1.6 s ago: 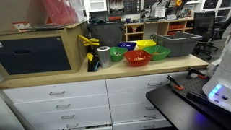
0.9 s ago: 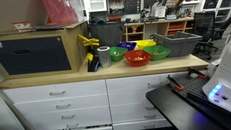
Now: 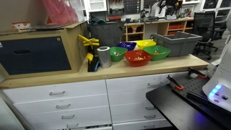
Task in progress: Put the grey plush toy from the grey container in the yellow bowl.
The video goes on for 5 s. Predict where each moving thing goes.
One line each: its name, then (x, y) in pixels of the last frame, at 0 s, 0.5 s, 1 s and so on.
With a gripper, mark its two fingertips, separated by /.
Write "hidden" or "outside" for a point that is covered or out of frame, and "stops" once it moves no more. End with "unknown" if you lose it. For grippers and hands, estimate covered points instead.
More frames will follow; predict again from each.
gripper: (170, 15)/(160, 14) (175, 17)/(164, 16) (177, 23)/(167, 21) (181, 32)/(171, 31) (179, 37)/(169, 37) (169, 39)/(160, 38) (170, 41)/(162, 39) (170, 43)/(161, 41) (172, 44)/(163, 42) (172, 45)/(166, 44) (170, 45)/(169, 45)

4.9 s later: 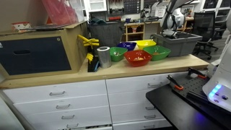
gripper: (170, 45)/(169, 45) (169, 44)/(169, 44) (167, 36)/(167, 36) (164, 29)/(164, 29) (165, 26)/(163, 25) (166, 26)/(163, 26) (169, 27)/(163, 27) (174, 31)/(165, 30) (176, 34)/(167, 33) (175, 38)/(167, 38) (172, 43)/(164, 42)

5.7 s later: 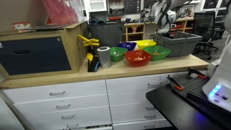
grey plush toy: hidden hidden hidden (168, 35) (164, 32) (159, 30) (153, 30) (149, 31) (148, 33) (148, 39) (146, 43)
gripper: (169, 46)/(163, 45) (167, 46)/(166, 46) (168, 41)/(167, 41) (168, 34)/(167, 34) (164, 32)/(163, 32) (158, 29)/(157, 30) (153, 29)/(152, 30) (148, 31)/(147, 31) (147, 32)/(146, 32) (148, 39)/(147, 39) (146, 43)/(145, 43)

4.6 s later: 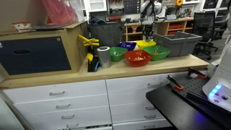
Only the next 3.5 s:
grey plush toy: (148, 40) (146, 44) (145, 45) stops
gripper: (147, 40)/(147, 40) (146, 43)/(145, 43) (148, 41)/(143, 41) (151, 34)/(143, 34) (156, 20)/(147, 22) (163, 10)/(152, 13) (169, 3)/(158, 7) (170, 1)/(159, 5)

